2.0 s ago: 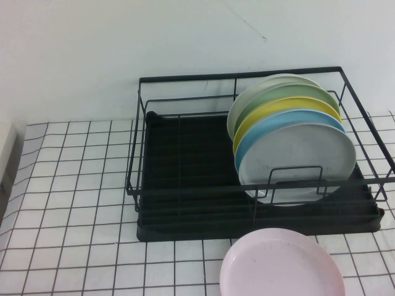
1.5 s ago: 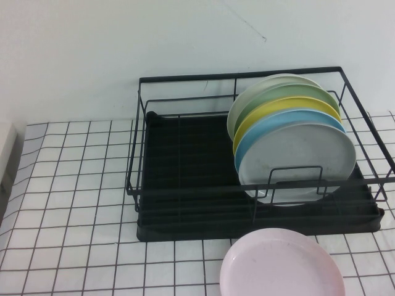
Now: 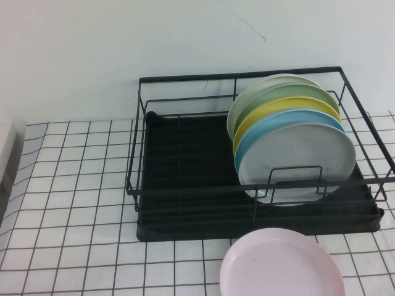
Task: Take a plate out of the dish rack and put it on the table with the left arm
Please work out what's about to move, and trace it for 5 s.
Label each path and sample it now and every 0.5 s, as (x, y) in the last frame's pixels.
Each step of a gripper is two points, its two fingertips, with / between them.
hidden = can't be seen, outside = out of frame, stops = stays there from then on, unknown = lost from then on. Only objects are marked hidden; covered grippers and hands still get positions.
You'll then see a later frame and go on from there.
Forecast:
robot's left gripper: outside outside outside outside (3, 273)/(4, 273) (16, 276)/(16, 276) (82, 222)/(82, 222) (198, 148)/(198, 148) (262, 140)/(271, 156) (262, 130)/(273, 147) (260, 137)/(270, 151)

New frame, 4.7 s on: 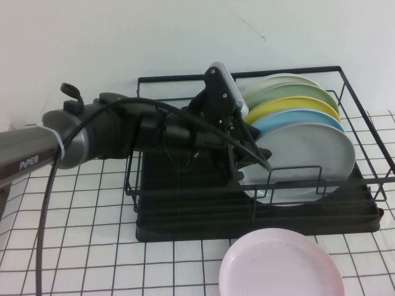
grey plate: (297, 164) (296, 164) (307, 133) (312, 144) (296, 228) (297, 251) (293, 268) (286, 274) (289, 279) (294, 283) (294, 282)
robot's left gripper: (261, 136)/(272, 152) (260, 140)/(265, 148) (268, 100)/(271, 104) (272, 73)/(276, 74) (236, 194)/(239, 195) (259, 245)/(262, 246) (250, 239)/(253, 240) (245, 252)/(249, 252) (239, 245)/(260, 245) (251, 220)/(253, 221) (219, 154)/(220, 155)

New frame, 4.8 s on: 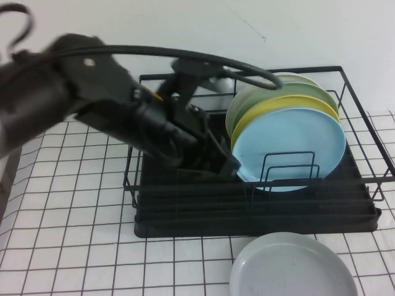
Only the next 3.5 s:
robot's left gripper: (241, 165)/(241, 166) (163, 160)/(163, 161) (113, 218)/(113, 218) (49, 241)/(49, 241) outside outside stops

